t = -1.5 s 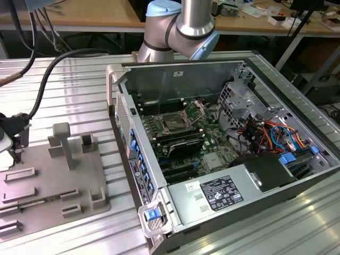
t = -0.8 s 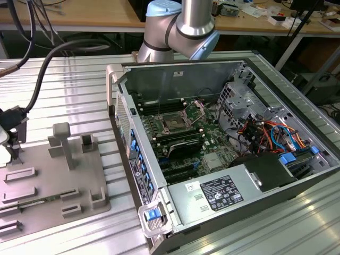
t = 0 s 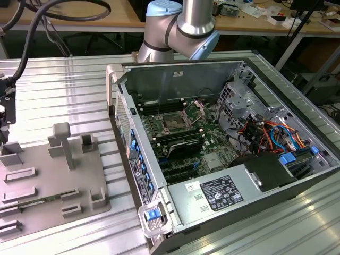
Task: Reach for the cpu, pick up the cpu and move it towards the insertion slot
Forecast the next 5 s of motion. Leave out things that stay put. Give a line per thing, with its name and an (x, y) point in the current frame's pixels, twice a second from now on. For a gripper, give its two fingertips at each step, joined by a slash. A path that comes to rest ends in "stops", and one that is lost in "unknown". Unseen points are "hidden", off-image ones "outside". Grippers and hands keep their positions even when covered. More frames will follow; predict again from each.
silver square CPU: (0, 137) hidden hidden hidden hidden hidden (0, 125) (0, 124) (0, 124) (3, 123) (7, 123)
gripper: (9, 143)/outside (5, 138)/outside (2, 134)/outside (2, 134)/outside (4, 133)/outside (8, 133)/outside (12, 132)/outside (16, 132)/outside (20, 131)/outside (25, 130)/outside (31, 129)/outside

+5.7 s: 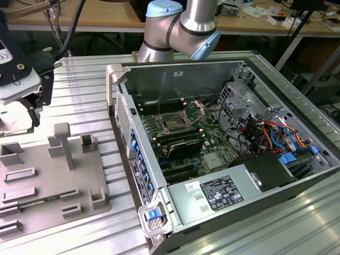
silver square CPU: (16, 122) (23, 121) (29, 120) (34, 120) (39, 119) (46, 118) (51, 117) (57, 116) (62, 116) (66, 115) (70, 115)
gripper: (39, 128)/(7, 133) (45, 127)/(14, 132) (50, 126)/(20, 131) (55, 125)/(25, 131) (60, 125)/(30, 130) (66, 124)/(36, 129) (70, 123)/(42, 128) (76, 122)/(47, 127) (80, 122)/(52, 126) (85, 121)/(57, 126) (88, 120)/(61, 125)

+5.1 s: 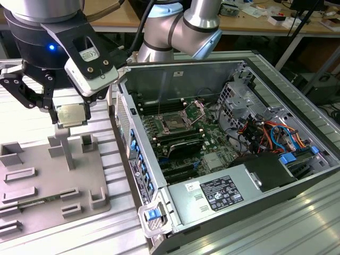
silver square CPU: (71, 115) (76, 114) (80, 113) (84, 113) (89, 112) (95, 111) (101, 110) (106, 109) (110, 109) (117, 108) (122, 106)
gripper: (88, 120)/(61, 125) (89, 119)/(62, 124) (92, 119)/(65, 123) (98, 118)/(72, 122) (104, 117)/(78, 121) (110, 116)/(84, 120) (115, 115)/(90, 119) (119, 114)/(95, 119) (124, 114)/(100, 118) (130, 113)/(106, 117) (134, 112)/(110, 115)

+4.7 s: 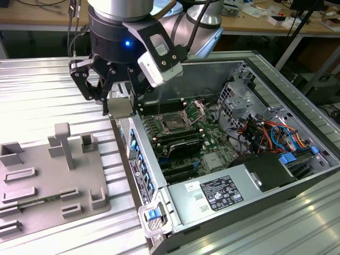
silver square CPU: (120, 107) (124, 105) (128, 102) (132, 99) (136, 97) (138, 97) (140, 97) (141, 96) (144, 96) (149, 95) (154, 95)
gripper: (132, 113)/(108, 117) (136, 110)/(112, 113) (138, 106)/(115, 110) (144, 103)/(122, 106) (147, 102)/(126, 105) (147, 102)/(126, 105) (147, 102)/(126, 105) (149, 102)/(127, 105) (153, 101)/(132, 104) (158, 101)/(137, 104) (163, 100)/(142, 103)

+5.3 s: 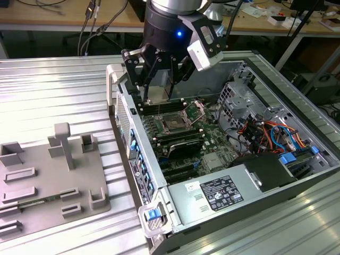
silver square CPU: (157, 95) (161, 94) (165, 94) (169, 94) (172, 93) (175, 93) (177, 92) (179, 92) (182, 91) (184, 90) (185, 89)
gripper: (166, 99)/(145, 102) (170, 99)/(150, 102) (173, 98)/(154, 101) (176, 98)/(157, 101) (179, 98)/(160, 100) (182, 97)/(163, 100) (184, 96)/(165, 99) (186, 95)/(168, 98) (188, 95)/(170, 98) (190, 94)/(171, 97) (191, 93)/(173, 96)

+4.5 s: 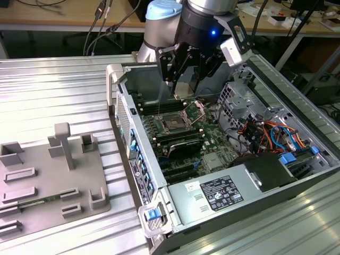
silver square CPU: (184, 90) (185, 89) (187, 87) (188, 84) (189, 81) (190, 78) (191, 76) (193, 73) stops
gripper: (190, 94)/(171, 97) (191, 93)/(173, 96) (192, 90)/(175, 93) (193, 87)/(175, 90) (194, 84)/(177, 86) (195, 82)/(179, 84) (196, 80)/(180, 82) (197, 77)/(181, 79) stops

